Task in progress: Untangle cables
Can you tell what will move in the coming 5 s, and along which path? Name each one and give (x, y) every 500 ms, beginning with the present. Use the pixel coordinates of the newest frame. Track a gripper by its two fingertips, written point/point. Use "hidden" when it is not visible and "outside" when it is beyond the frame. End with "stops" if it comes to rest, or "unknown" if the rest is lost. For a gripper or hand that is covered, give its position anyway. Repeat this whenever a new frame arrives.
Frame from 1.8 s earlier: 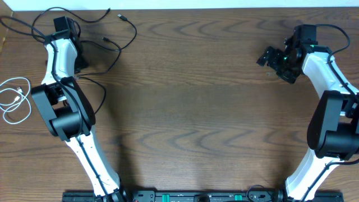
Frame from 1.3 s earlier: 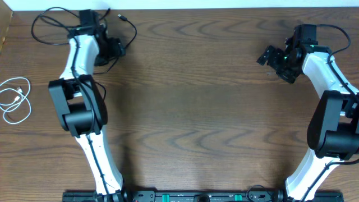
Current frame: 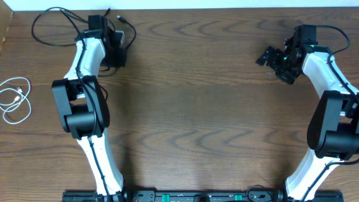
looped black USB cable: (90, 86) (91, 86) (92, 91) (92, 94) (92, 94) (92, 94) (87, 93) (83, 89) (82, 84) stops
robot's left gripper: (119, 62)/(120, 62) (121, 59)/(122, 59) (118, 78)/(119, 78) (92, 82)/(108, 82) (86, 92)/(97, 80) (84, 99)/(91, 86) (81, 85)/(83, 82) (77, 72)/(78, 71) (76, 68)/(79, 65) (57, 63)/(75, 48) (66, 58)/(88, 44)
robot's right gripper: (257, 61)/(277, 75) (257, 61)/(277, 74) (258, 59)/(277, 73) (258, 59)/(277, 73) (258, 58)/(277, 72) (257, 58)/(276, 72) (257, 58)/(275, 72) (257, 58)/(275, 72) (256, 60)/(274, 75) (252, 56)/(268, 70) (242, 57)/(256, 70)

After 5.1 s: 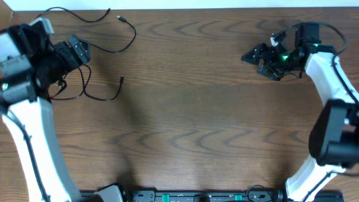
robot's right gripper: (243, 58)/(257, 70) (257, 73)/(285, 77) (265, 90)/(301, 89) (249, 88)/(281, 86) (244, 87)/(275, 86) (240, 100)/(268, 97) (242, 116)/(269, 111) (242, 119)/(269, 114) (245, 121)/(272, 115) (251, 119)/(279, 114) (257, 117)/(286, 112)

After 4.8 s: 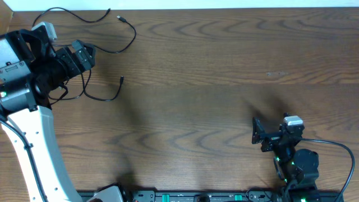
robot's left gripper: (69, 62)/(94, 49) (69, 62)/(94, 49) (69, 62)/(94, 49) (69, 62)/(94, 49) (69, 62)/(94, 49) (69, 62)/(94, 49) (69, 62)/(94, 49) (69, 62)/(94, 49) (72, 68)/(96, 54) (92, 96)/(114, 81) (110, 100)/(137, 93)
robot's right gripper: (254, 118)/(282, 114) (263, 115)/(294, 112) (264, 115)/(296, 111) (268, 114)/(300, 112) (270, 114)/(303, 112) stops

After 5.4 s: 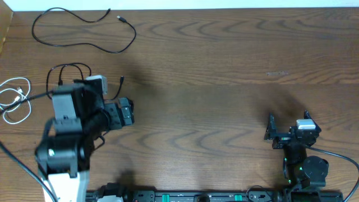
robot's left gripper: (102, 108)/(132, 103) (120, 96)/(151, 103) (119, 94)/(149, 100) (114, 99)/(145, 104) (115, 101)/(145, 106) (114, 101)/(144, 106) (112, 107)/(141, 111) (112, 112)/(140, 115) (111, 113)/(139, 115) (106, 115)/(134, 113) (105, 114)/(134, 114)

